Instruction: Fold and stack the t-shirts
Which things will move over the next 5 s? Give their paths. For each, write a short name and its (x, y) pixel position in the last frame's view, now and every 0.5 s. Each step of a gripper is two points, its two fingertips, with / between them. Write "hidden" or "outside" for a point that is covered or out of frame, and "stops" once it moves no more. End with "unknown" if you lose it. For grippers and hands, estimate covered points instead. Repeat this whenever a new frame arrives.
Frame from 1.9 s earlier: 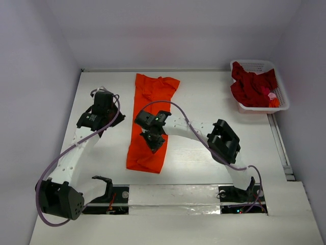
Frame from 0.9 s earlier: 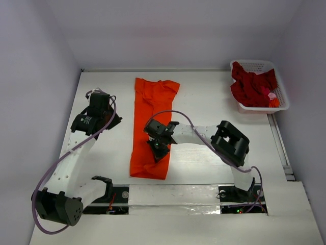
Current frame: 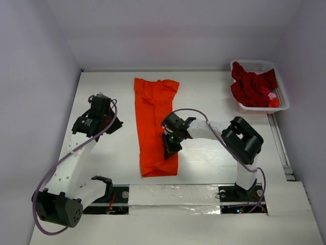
orange t-shirt: (156, 126) (159, 126) (162, 126) stops
robot's left gripper: (120, 126)/(121, 125) (128, 137)/(129, 136) (142, 152)/(143, 152) (140, 151)/(141, 151) (152, 146)/(153, 146) (165, 184)/(167, 183) (166, 178)/(169, 175) (159, 178)/(162, 176) (159, 175)/(162, 173) (157, 174)/(161, 170) (160, 173)/(164, 168)
robot's right gripper: (167, 157)/(167, 157) (176, 156)/(176, 156) (179, 155)/(179, 155) (173, 127)/(189, 125) (188, 135)/(189, 135) (187, 150)/(199, 149) (192, 155)/(203, 155) (190, 153)/(202, 154) (189, 153)/(200, 154) (189, 154)/(200, 155) (189, 159)/(200, 161)

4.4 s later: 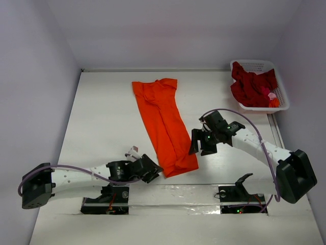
robot's right gripper: (189, 154)/(200, 155) (189, 158)/(200, 159) (188, 159)/(199, 162) (187, 159)/(198, 161) (187, 159)/(198, 162) (187, 159)/(198, 161) (188, 159)/(198, 161) (188, 160)/(197, 162) (188, 160)/(196, 162) (193, 159)/(202, 161) (190, 160)/(198, 162)

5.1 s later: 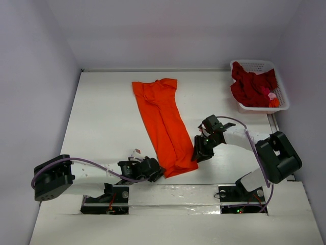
orange t-shirt: (165, 126) (165, 126) (165, 126) (165, 125) (165, 125) (165, 125) (164, 124) (163, 122) (162, 117) (162, 116) (161, 114)
robot's left gripper: (163, 172)/(165, 169) (162, 173)/(164, 170) (162, 173)/(164, 170) (161, 172)/(162, 171) (160, 174)/(163, 169) (164, 172)/(164, 171) (163, 171)/(163, 170) (162, 163)/(163, 162) (158, 151)/(158, 150) (152, 144)/(152, 143) (150, 136)/(151, 135)
robot's right gripper: (191, 161)/(196, 162) (193, 162)/(194, 162) (194, 162)/(194, 162) (193, 157)/(193, 157) (193, 157)/(193, 157) (193, 157)/(193, 157) (193, 157)/(193, 157) (191, 150)/(191, 150) (189, 146)/(189, 146) (185, 137)/(185, 137) (181, 130)/(181, 130)

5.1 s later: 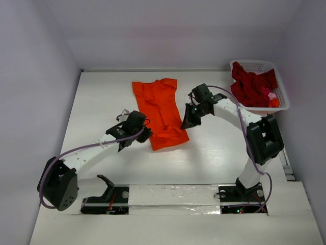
robot's left gripper: (151, 133)/(152, 132) (150, 131)/(151, 130) (148, 123)/(149, 122) (148, 121)/(149, 120) (147, 123)/(147, 122) (141, 122)/(145, 118) (142, 118)/(142, 117) (151, 125)/(154, 122) (154, 127)/(155, 126) (156, 120)/(157, 119) (141, 107)/(143, 105)
robot's right gripper: (181, 129)/(181, 129) (180, 124)/(180, 124) (178, 116)/(178, 116) (176, 116)/(176, 116) (175, 114)/(175, 114) (174, 108)/(176, 108) (175, 105)/(178, 106) (173, 114)/(174, 114) (173, 115)/(173, 115) (173, 121)/(173, 121) (173, 123)/(173, 123)

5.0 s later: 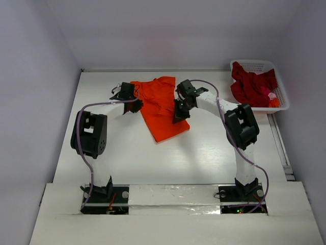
robot's left gripper: (141, 107)/(143, 105) (140, 118)/(141, 116) (143, 120)/(144, 118) (149, 121)/(150, 119) (149, 121)/(150, 119) (149, 121)/(150, 119) (149, 122)/(150, 120) (151, 123)/(152, 121) (151, 123)/(152, 122) (151, 121)/(152, 120) (159, 126)/(159, 125)
robot's right gripper: (173, 123)/(173, 123) (167, 113)/(167, 113) (171, 109)/(171, 109) (173, 118)/(173, 118) (171, 116)/(171, 116) (168, 110)/(168, 110) (174, 105)/(174, 105) (175, 97)/(175, 97) (171, 108)/(171, 108) (169, 106)/(169, 106) (176, 103)/(176, 103)

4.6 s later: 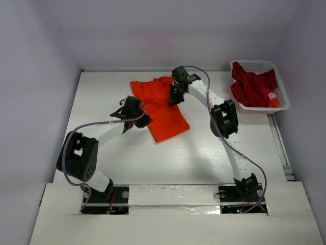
orange t-shirt: (160, 108) (160, 108) (160, 108) (162, 111) (164, 118) (164, 122) stops
robot's left gripper: (151, 121)/(152, 120) (159, 126)/(160, 126) (159, 129)/(160, 128) (160, 135)/(161, 134) (157, 143)/(158, 142) (153, 150)/(154, 149) (142, 130)/(147, 125) (119, 101)/(129, 92) (129, 101)/(137, 93) (133, 96)/(139, 89) (135, 95)/(141, 89)
robot's right gripper: (170, 106)/(170, 106) (177, 102)/(177, 102) (175, 122)/(175, 122) (175, 132)/(175, 132) (179, 142)/(179, 142) (179, 148)/(179, 148) (176, 123)/(177, 123) (181, 82)/(190, 85) (184, 89)/(192, 93) (179, 87)/(186, 92) (183, 87)/(190, 92)

